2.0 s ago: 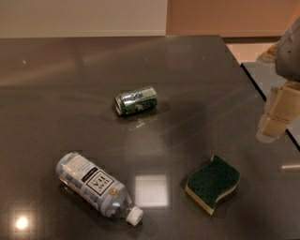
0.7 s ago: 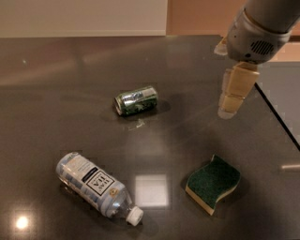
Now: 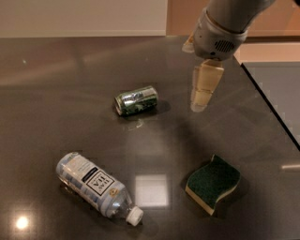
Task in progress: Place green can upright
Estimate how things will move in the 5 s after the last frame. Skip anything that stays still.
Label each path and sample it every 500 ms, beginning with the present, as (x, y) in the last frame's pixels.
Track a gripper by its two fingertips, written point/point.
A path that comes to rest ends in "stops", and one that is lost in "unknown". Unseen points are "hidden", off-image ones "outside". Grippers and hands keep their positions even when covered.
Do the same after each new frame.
green soda can: (136, 101) (136, 101) (136, 101) (136, 101) (136, 101) (136, 101) (136, 101) (136, 101) (136, 101) (140, 99) (146, 90)
robot gripper: (197, 108)/(185, 49) (182, 107)/(167, 51) (166, 106)/(148, 53) (159, 109)/(138, 58) (153, 113)/(130, 64) (150, 117)/(124, 71) (145, 120)/(117, 76) (140, 117)/(120, 85) (135, 115)/(122, 94) (136, 110)/(127, 92) (140, 99)/(132, 83)

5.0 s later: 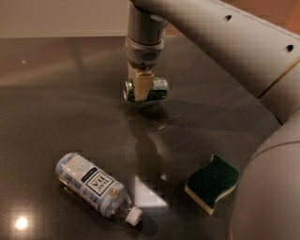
green soda can: (146, 90) (148, 87) (149, 83) (151, 82) (153, 86) (155, 90) (156, 92) (156, 94) (156, 95) (157, 97) (158, 97)
robot gripper: (140, 99)/(132, 83) (141, 94)/(136, 76) (141, 89)/(139, 69) (143, 87)/(143, 66) (146, 90)/(147, 69) (149, 93)/(151, 71) (150, 95)/(155, 74) (151, 95)/(157, 76) (152, 96)/(160, 77) (153, 97)/(161, 79) (156, 102)/(164, 77)

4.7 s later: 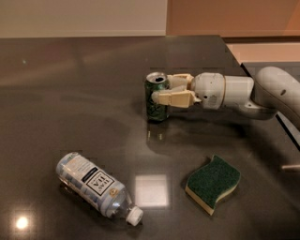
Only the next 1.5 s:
robot gripper: (154, 97)/(162, 79) (157, 104)/(165, 76) (159, 112)/(168, 74) (161, 117)/(171, 72)

